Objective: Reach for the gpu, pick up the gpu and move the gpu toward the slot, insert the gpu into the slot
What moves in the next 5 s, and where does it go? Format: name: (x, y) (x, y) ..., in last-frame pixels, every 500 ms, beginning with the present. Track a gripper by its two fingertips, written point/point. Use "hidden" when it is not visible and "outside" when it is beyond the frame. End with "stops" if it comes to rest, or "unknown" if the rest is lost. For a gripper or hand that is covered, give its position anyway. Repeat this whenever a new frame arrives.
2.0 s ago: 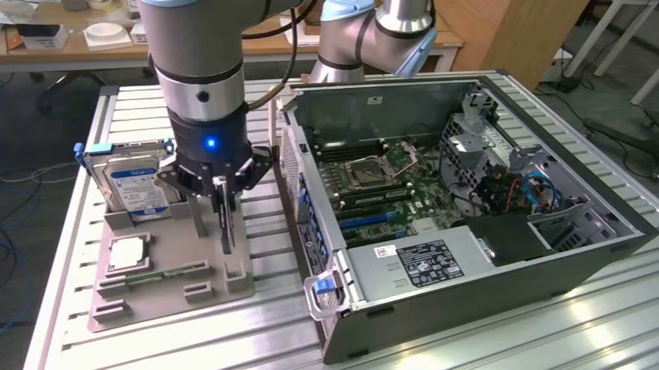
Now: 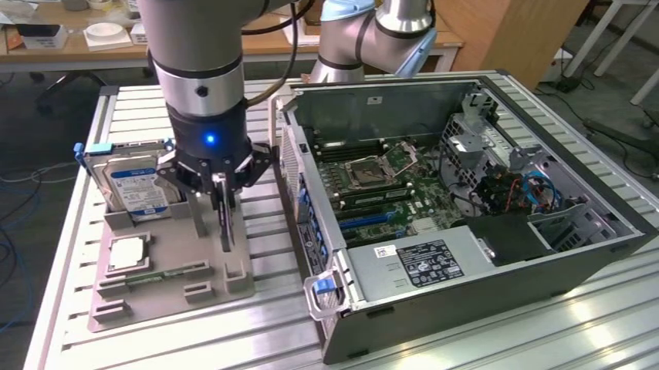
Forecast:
graphics card: (222, 205) (222, 202) (221, 199) (221, 196) (220, 194) (220, 191) (219, 188) (219, 185) (218, 182) stops
gripper: (230, 205)/(218, 207) (230, 202)/(218, 204) (230, 199)/(217, 201) (229, 196)/(216, 198) (229, 194)/(216, 195) (228, 191)/(215, 193) (228, 189)/(215, 190) (228, 186)/(214, 188) (227, 183)/(214, 185) (227, 181)/(213, 182) (226, 178)/(213, 180)

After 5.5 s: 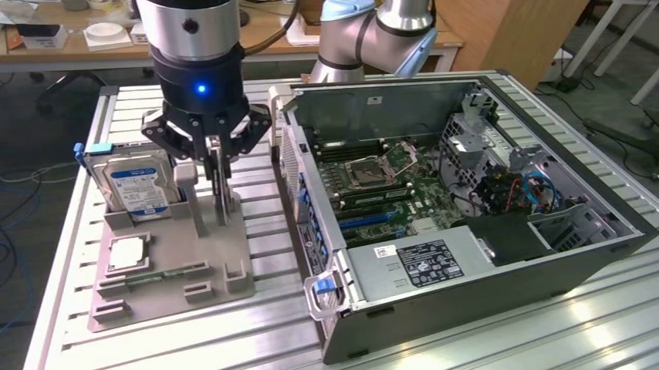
graphics card: (217, 175) (217, 173) (216, 170) (216, 169) (216, 168) (216, 166) (215, 165) (215, 163) (214, 160) (214, 156) (213, 153)
gripper: (226, 175)/(212, 177) (225, 173)/(212, 174) (225, 172)/(212, 174) (225, 173)/(212, 175) (225, 173)/(211, 175) (225, 171)/(211, 173) (225, 172)/(211, 173) (224, 169)/(210, 170) (224, 165)/(209, 167) (223, 162)/(209, 164) (223, 159)/(208, 161)

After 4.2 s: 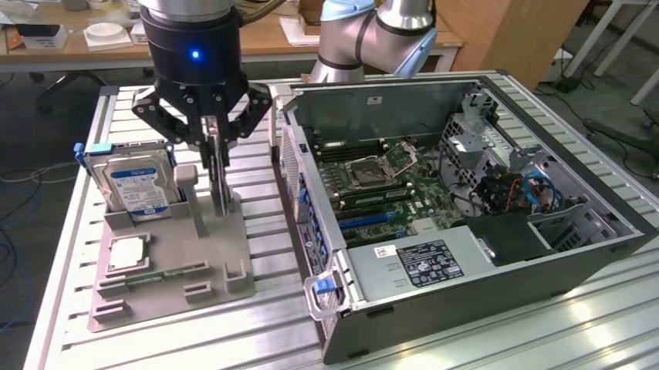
graphics card: (214, 158) (214, 155) (213, 152) (213, 148) (212, 145) (211, 141) (210, 136) (210, 132) (209, 127) stops
gripper: (224, 164)/(209, 166) (223, 161)/(209, 162) (223, 158)/(208, 159) (222, 154)/(207, 156) (221, 151)/(206, 152) (221, 147)/(206, 148) (220, 142)/(205, 143) (219, 138)/(204, 139) (219, 133)/(203, 135) stops

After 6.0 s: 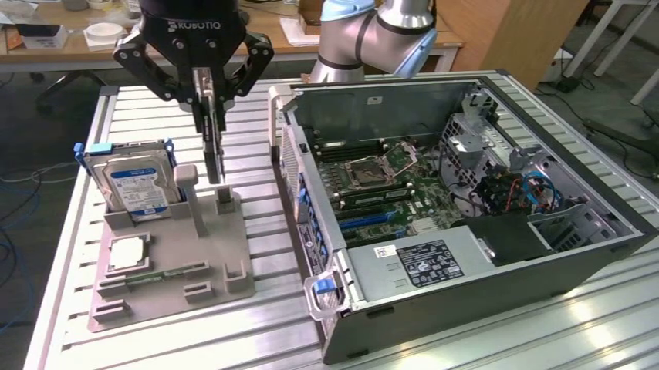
graphics card: (209, 122) (216, 122) (222, 121) (227, 121) (231, 121) (235, 120) (240, 120) (244, 120) (248, 120) (253, 120) (258, 120)
gripper: (220, 130)/(204, 131) (227, 129)/(211, 130) (232, 129)/(216, 130) (235, 128)/(220, 129) (239, 128)/(224, 129) (244, 127)/(228, 129) (248, 127)/(232, 128) (252, 127)/(237, 128) (256, 126)/(241, 127) (261, 126)/(246, 127) (265, 125)/(250, 126)

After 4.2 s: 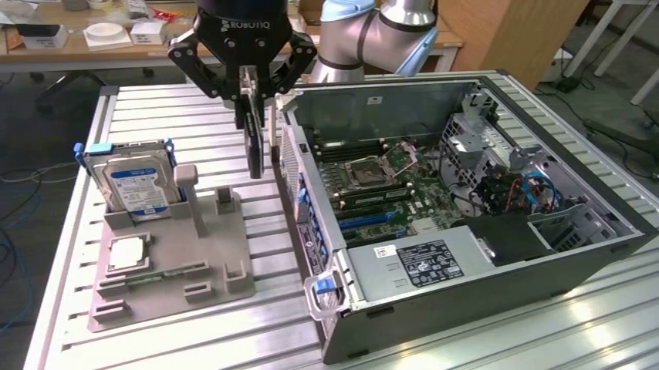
graphics card: (250, 120) (255, 120) (259, 120) (264, 119) (269, 119) (274, 119) (278, 119) (283, 118) (288, 118) (293, 118) (298, 117)
gripper: (258, 126)/(243, 127) (262, 126)/(247, 127) (267, 125)/(252, 126) (270, 125)/(256, 126) (275, 124)/(260, 125) (279, 124)/(265, 125) (283, 124)/(269, 125) (288, 123)/(273, 124) (291, 123)/(277, 124) (295, 122)/(281, 124) (300, 122)/(286, 123)

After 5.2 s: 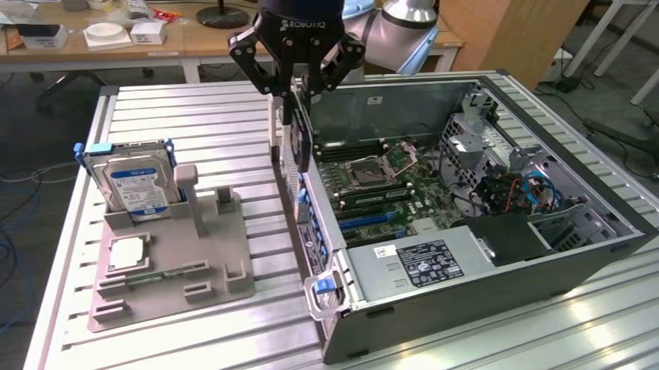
graphics card: (300, 117) (305, 117) (311, 117) (316, 116) (321, 116) (326, 115) (331, 115) (337, 115) (342, 115) (347, 114) (350, 114)
gripper: (302, 122)/(288, 123) (307, 121)/(293, 122) (312, 121)/(298, 122) (317, 120)/(303, 121) (322, 120)/(308, 121) (326, 120)/(312, 121) (331, 119)/(317, 120) (336, 119)/(322, 120) (340, 118)/(327, 119) (345, 118)/(332, 119) (350, 117)/(337, 118)

